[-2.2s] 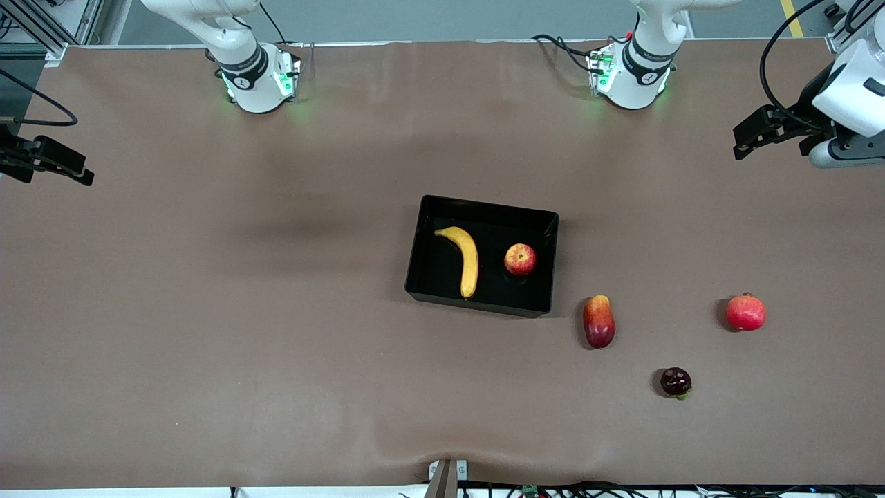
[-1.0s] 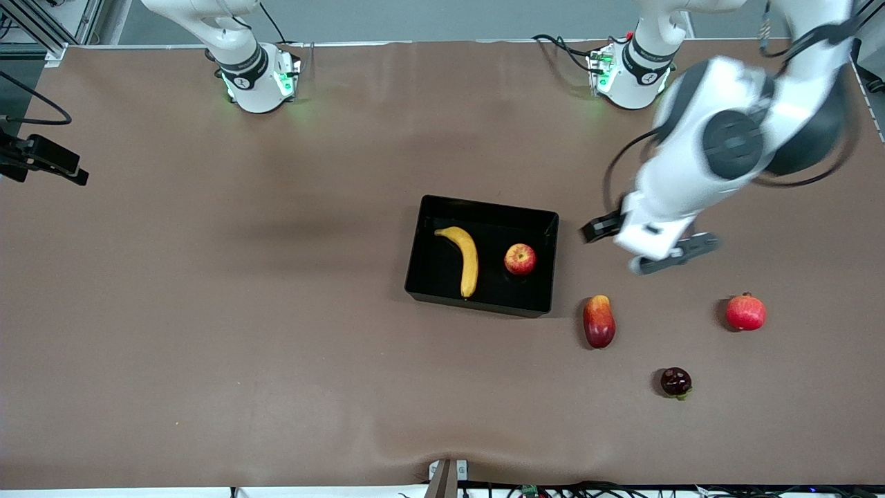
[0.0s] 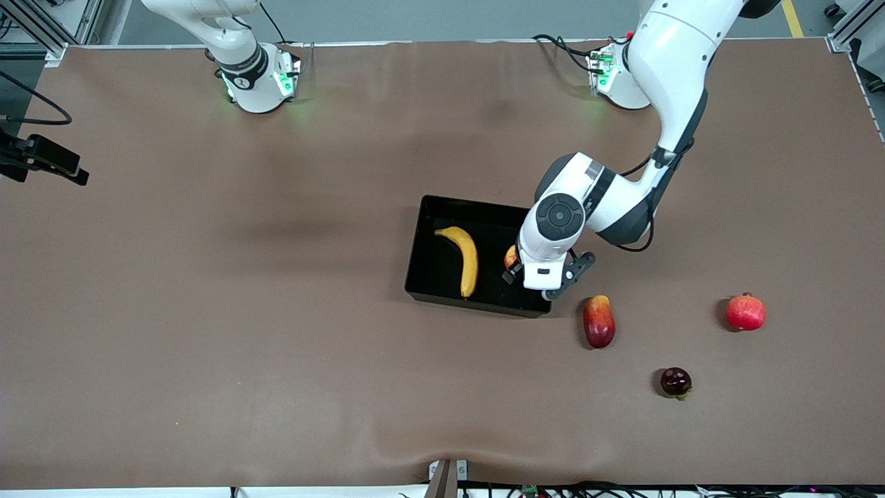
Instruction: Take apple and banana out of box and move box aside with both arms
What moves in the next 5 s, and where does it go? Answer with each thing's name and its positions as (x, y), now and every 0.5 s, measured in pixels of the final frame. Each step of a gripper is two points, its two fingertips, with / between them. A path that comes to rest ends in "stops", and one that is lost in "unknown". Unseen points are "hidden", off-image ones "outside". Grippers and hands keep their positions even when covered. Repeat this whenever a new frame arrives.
red-yellow apple: (520, 259) (520, 259) (521, 258) (554, 253) (628, 252) (687, 272) (697, 294) stops
robot's left gripper: (514, 274)/(541, 248) (508, 272)/(534, 248) (510, 274)/(530, 255) (522, 266)/(547, 246) (629, 264)/(659, 247) (675, 284)/(704, 271) (686, 303)/(715, 295) (681, 305)/(715, 296) (666, 288)/(708, 279) (562, 253)/(605, 254) (475, 255)/(515, 255)

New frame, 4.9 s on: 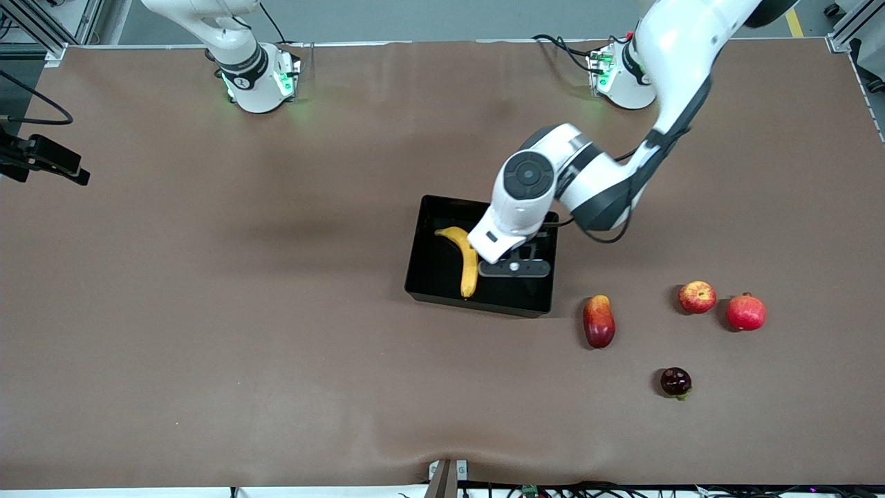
yellow banana: (463, 257) (463, 257) (463, 257) (466, 262) (470, 267) (537, 270) (604, 272) (642, 282) (643, 291) stops
robot's left gripper: (485, 250)/(525, 251) (453, 263)/(490, 262) (447, 267)/(480, 267) (449, 270)/(464, 270) (468, 275)/(486, 275) (574, 276)/(593, 276) (642, 279)/(659, 280) (644, 294)/(660, 296) (639, 303)/(658, 304) (654, 296)/(695, 298) (704, 260)/(759, 258)
robot's right gripper: (29, 177)/(85, 180) (29, 177)/(85, 180) (29, 177)/(85, 180) (36, 172)/(91, 175) (106, 190)/(160, 185) (186, 218)/(236, 207) (263, 260)/(307, 245) (336, 268)/(376, 259) (387, 265)/(425, 257) (395, 261)/(427, 256) (413, 257)/(417, 256)

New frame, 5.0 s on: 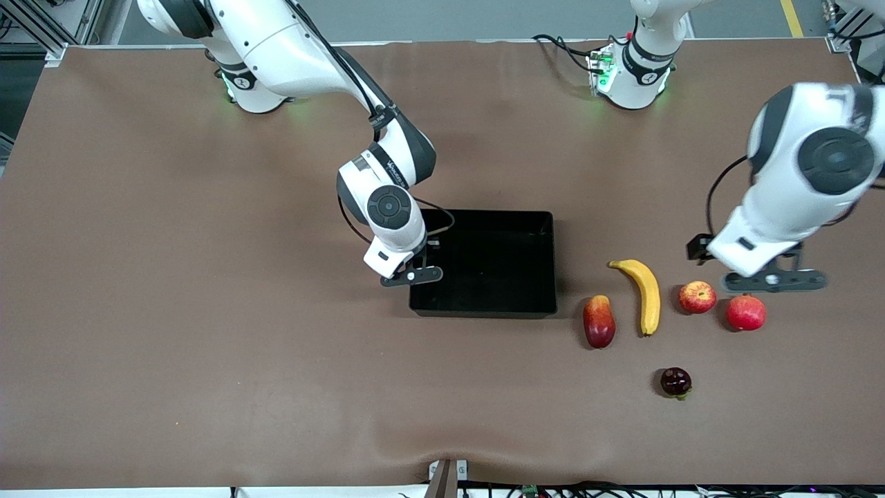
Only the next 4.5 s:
black box: (483, 263) (424, 283) (365, 303) (290, 308) (204, 301) (171, 299) stops
robot's left gripper: (701, 261)/(755, 259) (741, 236)/(801, 229) (762, 202)/(826, 195) (766, 173)/(831, 165) (774, 156)/(838, 147) (775, 154)/(838, 144) (775, 151)/(838, 142) (772, 158)/(835, 151) stops
robot's right gripper: (413, 257)/(418, 256) (399, 265)/(401, 265) (327, 285)/(329, 285) (176, 305)/(178, 305) (110, 285)/(112, 285) (112, 288)/(114, 288) (109, 292)/(113, 292) (83, 298)/(112, 298) (50, 308)/(93, 307) (78, 262)/(124, 265)

